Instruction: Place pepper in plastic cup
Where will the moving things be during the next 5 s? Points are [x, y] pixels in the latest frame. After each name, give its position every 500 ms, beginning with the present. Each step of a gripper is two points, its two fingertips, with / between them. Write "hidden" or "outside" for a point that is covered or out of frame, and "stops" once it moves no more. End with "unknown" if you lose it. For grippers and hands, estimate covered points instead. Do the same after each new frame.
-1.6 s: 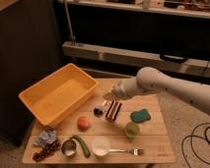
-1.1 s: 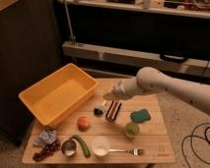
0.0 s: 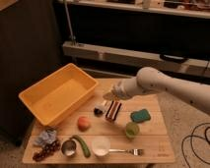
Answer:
robot's right gripper: [104, 95]/[106, 96] [104, 95]/[106, 96] [104, 95]/[106, 96] [104, 93]/[106, 94] [99, 94]/[101, 94] [99, 95]/[101, 95] [94, 105]/[96, 105] [83, 108]/[86, 107] [75, 111]/[81, 109] [73, 117]/[79, 114] [72, 126]/[77, 124]

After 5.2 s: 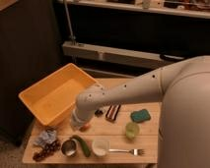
robot's right gripper: [73, 127]/[75, 126] [71, 133]/[81, 127] [68, 137]/[84, 128] [70, 139]/[86, 130] [72, 140]/[88, 132] [71, 140]/[88, 132] [70, 140]/[86, 132] [69, 140]/[86, 133] [68, 141]/[84, 134] [74, 138]/[77, 137] [79, 135]/[82, 134]

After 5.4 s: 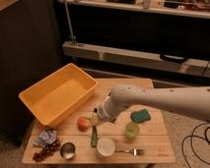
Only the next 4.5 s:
green pepper: [94, 131] [106, 116] [113, 116] [117, 117] [123, 112] [134, 105] [141, 112] [138, 119] [136, 120] [135, 120]
translucent white cup: [105, 147] [101, 148] stops
robot's right gripper: [92, 122]/[95, 122] [110, 107]/[112, 107] [118, 108]/[120, 109] [120, 109]/[123, 110] [126, 104]/[128, 105] [140, 98]/[142, 98] [146, 106]/[148, 106] [143, 112]/[145, 112] [140, 113]/[143, 113] [133, 113]/[146, 112]

